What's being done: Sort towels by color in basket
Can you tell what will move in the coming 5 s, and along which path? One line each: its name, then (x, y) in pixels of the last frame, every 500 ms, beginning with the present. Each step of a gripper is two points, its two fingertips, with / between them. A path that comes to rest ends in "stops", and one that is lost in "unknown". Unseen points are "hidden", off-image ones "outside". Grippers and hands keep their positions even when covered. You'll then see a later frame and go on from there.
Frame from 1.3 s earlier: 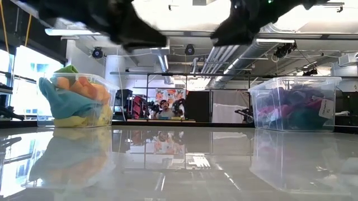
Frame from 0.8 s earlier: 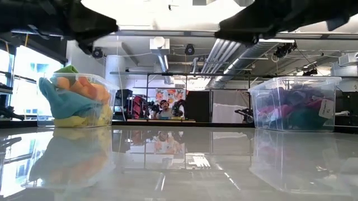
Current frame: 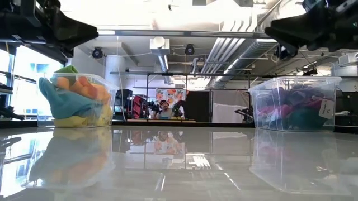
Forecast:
robot's left gripper: (99, 34)/(98, 31) (96, 37)/(95, 34) (96, 40)/(95, 37) (96, 42)/(95, 40) (92, 41)/(90, 38) (96, 49)/(96, 49) (94, 53)/(94, 53) (93, 53)/(93, 53) (93, 53)/(93, 53) stops
robot's right gripper: (270, 24)/(265, 29) (276, 27)/(270, 32) (294, 18)/(288, 24) (302, 22)/(296, 27) (292, 43)/(288, 48) (290, 45)/(286, 49) (289, 47)/(289, 47) (287, 54)/(287, 54) stops

